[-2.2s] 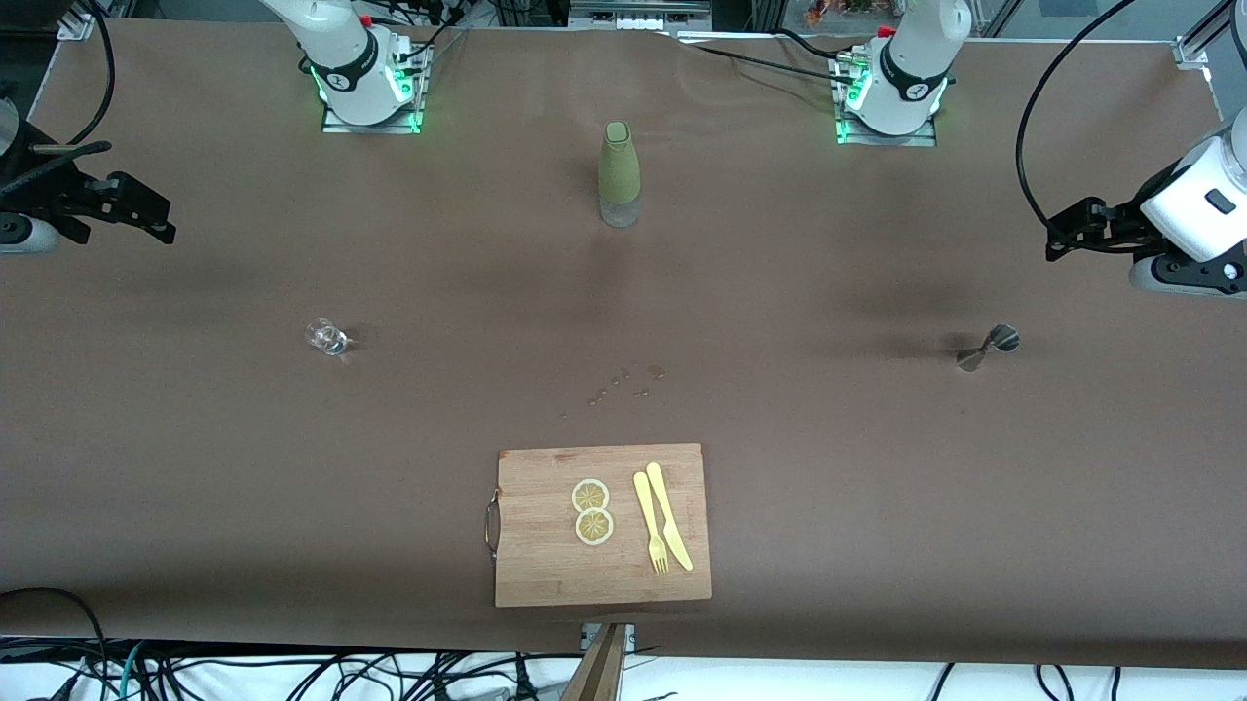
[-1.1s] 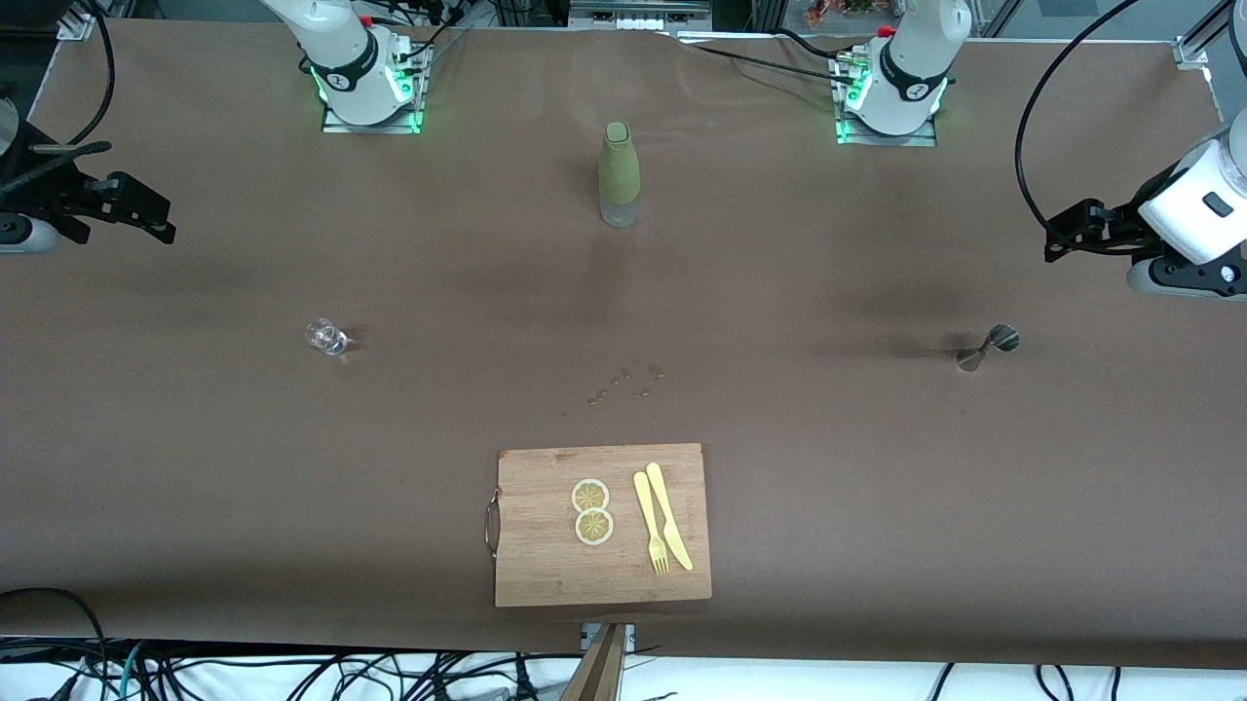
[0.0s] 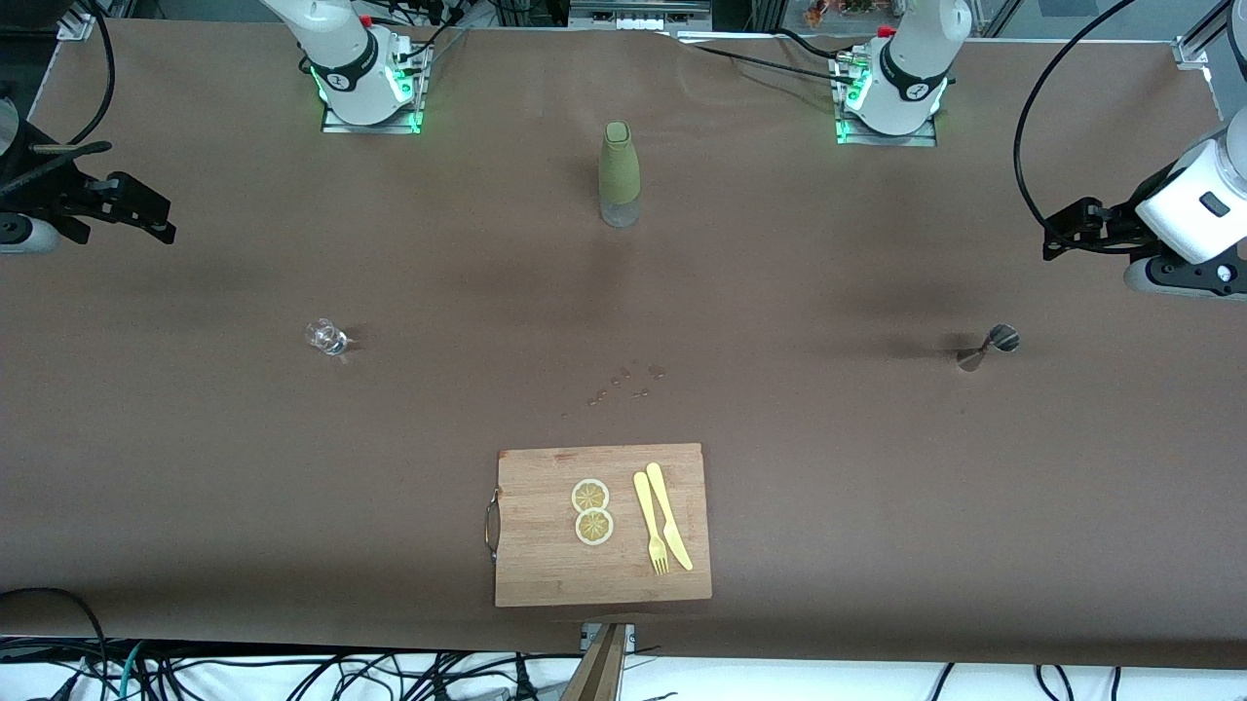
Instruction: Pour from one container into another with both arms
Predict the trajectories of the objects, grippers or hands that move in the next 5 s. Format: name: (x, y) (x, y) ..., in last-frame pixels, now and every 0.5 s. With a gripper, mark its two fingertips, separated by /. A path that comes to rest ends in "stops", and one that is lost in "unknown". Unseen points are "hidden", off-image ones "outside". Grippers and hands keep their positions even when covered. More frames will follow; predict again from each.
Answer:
robot's left gripper: (1048, 252)/(1128, 260) (1064, 253)/(1143, 259) (1078, 257)/(1157, 261) (1083, 261)/(1162, 267) (1127, 248)/(1202, 274) (1163, 246)/(1234, 281) (1198, 245)/outside (1209, 253)/outside (1216, 266)/outside (1188, 285)/(1217, 345) (1162, 295)/(1184, 354)
robot's right gripper: (89, 237)/(168, 237) (89, 237)/(168, 237) (89, 237)/(168, 237) (89, 237)/(168, 237) (89, 237)/(168, 237) (89, 237)/(168, 237) (89, 237)/(168, 237) (89, 237)/(168, 237) (97, 243)/(175, 243) (141, 279)/(212, 277) (169, 311)/(233, 292)

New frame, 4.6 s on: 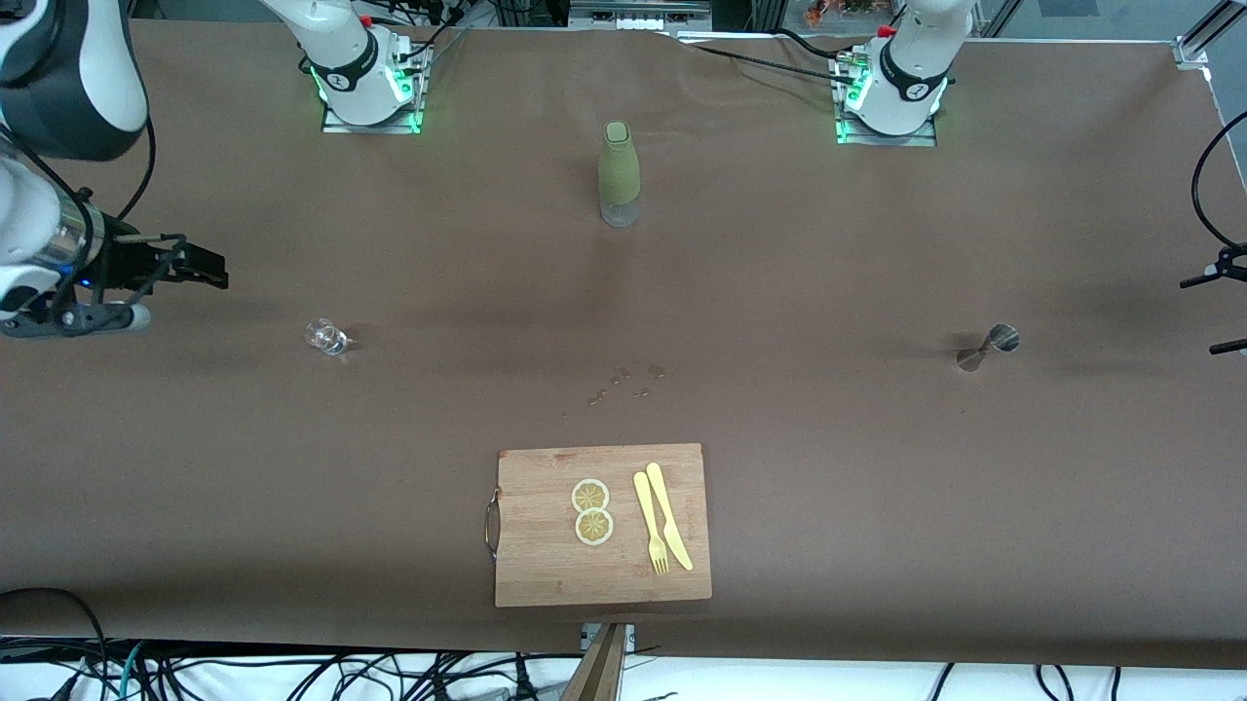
small clear glass: (329, 339) (329, 339) (329, 339) (329, 339) (329, 339) (329, 339) (329, 339) (329, 339) (328, 341) (336, 346) (353, 354)
robot's left gripper: (1182, 290)/(1209, 350) (1153, 294)/(1172, 353) (1112, 294)/(1120, 351) (1081, 304)/(1085, 359) (1058, 312)/(1063, 366) (1044, 317)/(1048, 370) (1021, 327)/(1025, 379) (1006, 332)/(1010, 383) (992, 335)/(997, 384) (975, 333)/(979, 382) (965, 330)/(969, 376)
robot's right gripper: (152, 288)/(222, 282) (171, 320)/(232, 295) (173, 344)/(221, 303) (207, 358)/(237, 309) (255, 372)/(271, 321) (296, 368)/(304, 318) (310, 363)/(316, 314) (326, 362)/(329, 313) (332, 359)/(335, 325) (337, 357)/(338, 331) (349, 366)/(349, 339)

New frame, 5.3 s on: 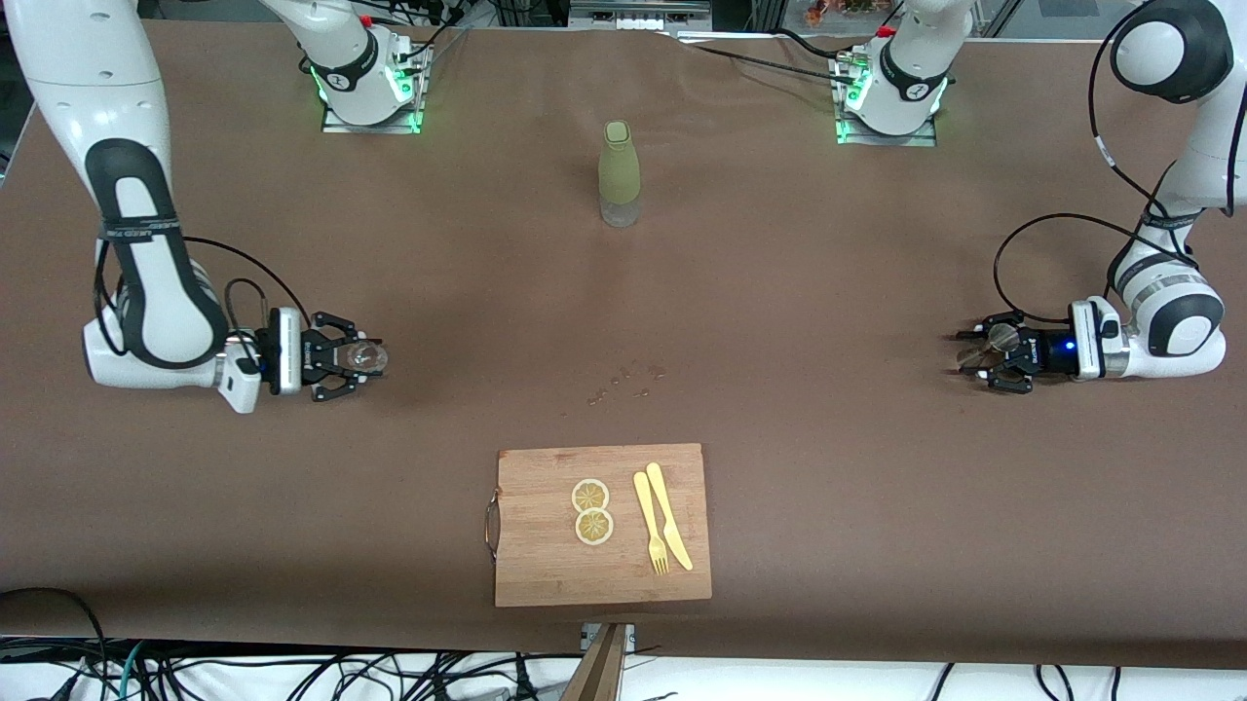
small clear glass: (364, 358) (443, 361) (524, 356) (566, 346) (585, 337) (604, 327) hidden hidden hidden hidden hidden
metal jigger: (988, 349) (988, 349) (972, 356) (924, 362) (865, 366) (806, 369) (764, 367) (727, 364) (694, 358) (672, 349) (656, 343)
robot's left gripper: (958, 337)/(961, 371) (954, 352)/(955, 356) (945, 357)/(946, 362) (877, 364)/(877, 369) (826, 366)/(826, 372) (771, 372)/(771, 377) (718, 371)/(719, 376) (688, 371)/(689, 376) (664, 370)/(666, 375) (638, 359)/(640, 364) (626, 353)/(628, 357)
robot's right gripper: (379, 371)/(379, 344) (454, 377)/(452, 349) (529, 375)/(531, 345) (585, 359)/(588, 329) (603, 344)/(607, 314) (603, 347)/(607, 317) (608, 342)/(611, 312) (619, 325)/(622, 297) (610, 319)/(613, 291) stops

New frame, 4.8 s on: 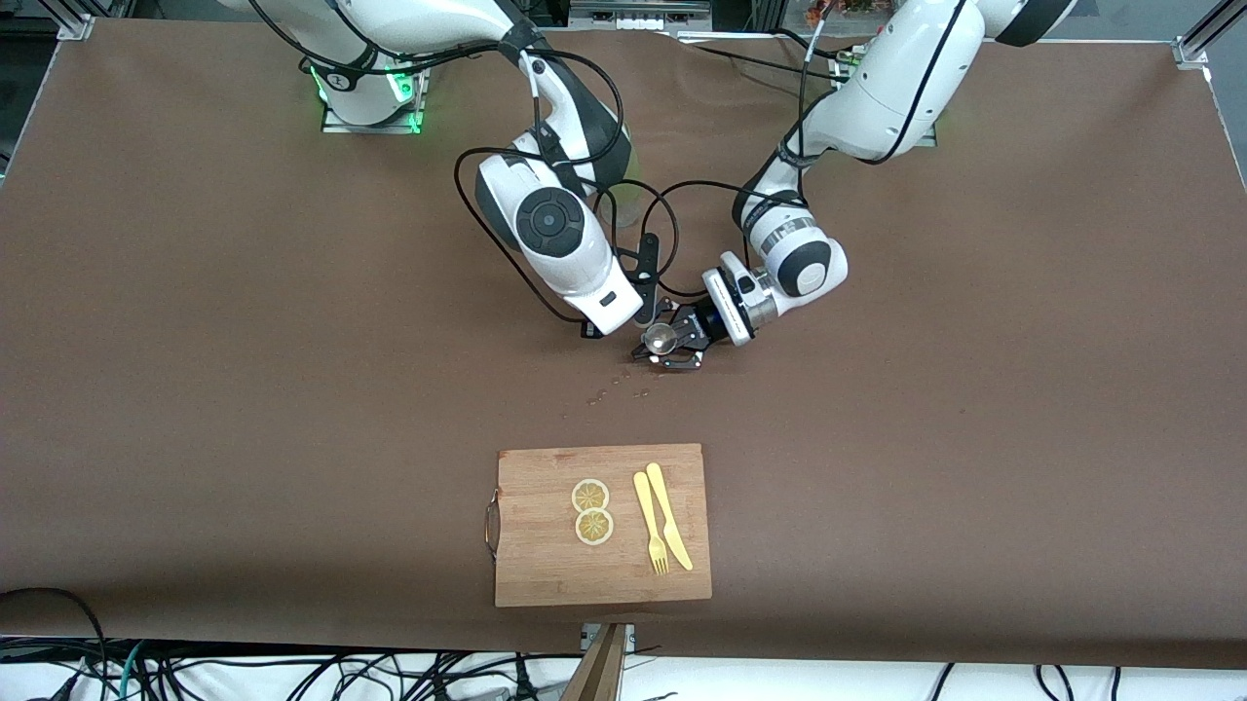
robot's right gripper: (603, 322)/(606, 294) (598, 323)/(601, 296) (584, 334)/(589, 306) (586, 341)/(590, 313) (598, 333)/(602, 305) stops

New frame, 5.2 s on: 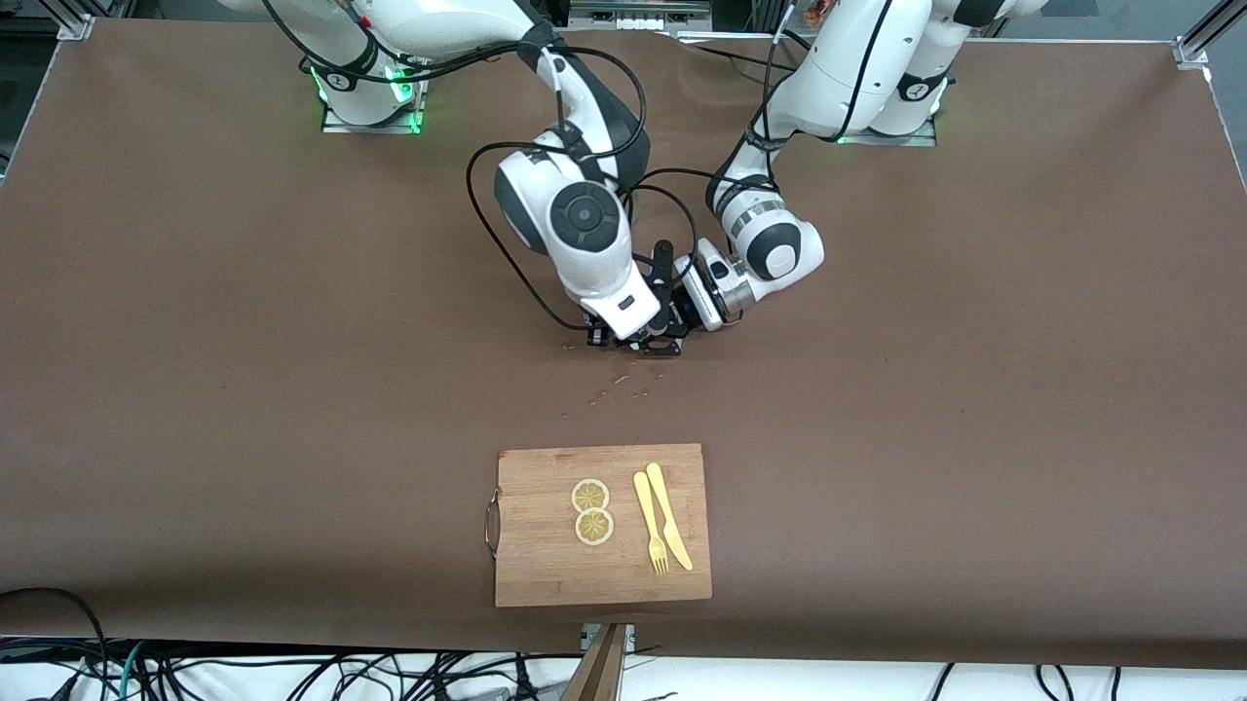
small clear glass: hidden hidden (541, 363) (449, 365) (366, 351) (342, 345) stops
metal jigger: (641, 335) (666, 354) (707, 373) (782, 372) (872, 357) (922, 351) (958, 348) (981, 345) stops
robot's left gripper: (612, 344)/(614, 348) (627, 361)/(629, 365) (675, 391)/(678, 395) (745, 383)/(747, 388) (835, 363)/(836, 368) (904, 340)/(905, 345) (929, 345)/(930, 350) (951, 349)/(952, 354) (956, 337)/(957, 342) stops
robot's right gripper: (603, 333)/(606, 305) (591, 351)/(598, 322) (541, 381)/(547, 350) (459, 382)/(464, 352) (378, 366)/(382, 336) (332, 359)/(337, 331) (335, 357)/(339, 330) (344, 357)/(347, 330) (340, 362)/(344, 336) (330, 374)/(336, 326) (282, 374)/(287, 324)

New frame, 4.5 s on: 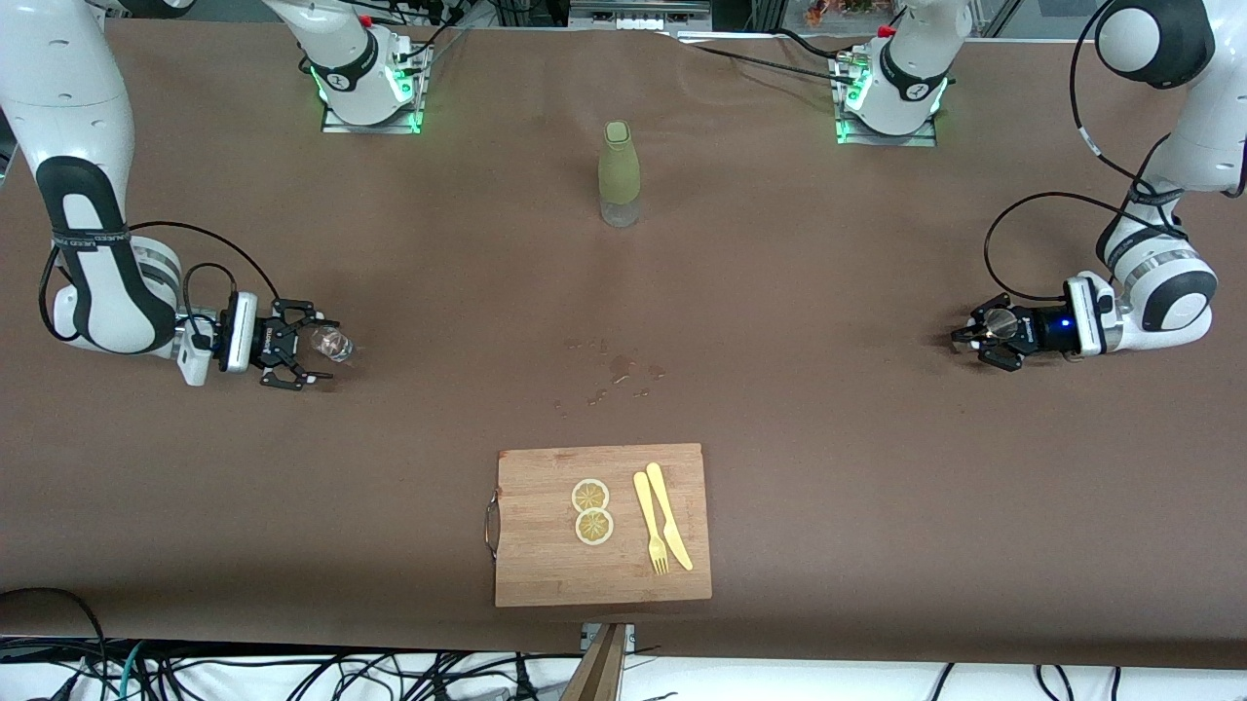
robot's left gripper: (951, 335)/(952, 340) (949, 338)/(950, 343) (947, 332)/(950, 349) (954, 316)/(963, 364) (982, 314)/(990, 363) (1049, 323)/(1052, 374) (1095, 325)/(1101, 377) (1084, 300)/(1110, 344) (1054, 292)/(1089, 337) (1045, 292)/(1080, 338) (1034, 293)/(1070, 337)
robot's right gripper: (331, 373)/(337, 327) (284, 374)/(290, 324) (223, 362)/(238, 309) (226, 348)/(261, 300) (252, 333)/(299, 294) (245, 301)/(310, 285) (122, 230)/(198, 230) (81, 217)/(160, 224) stops

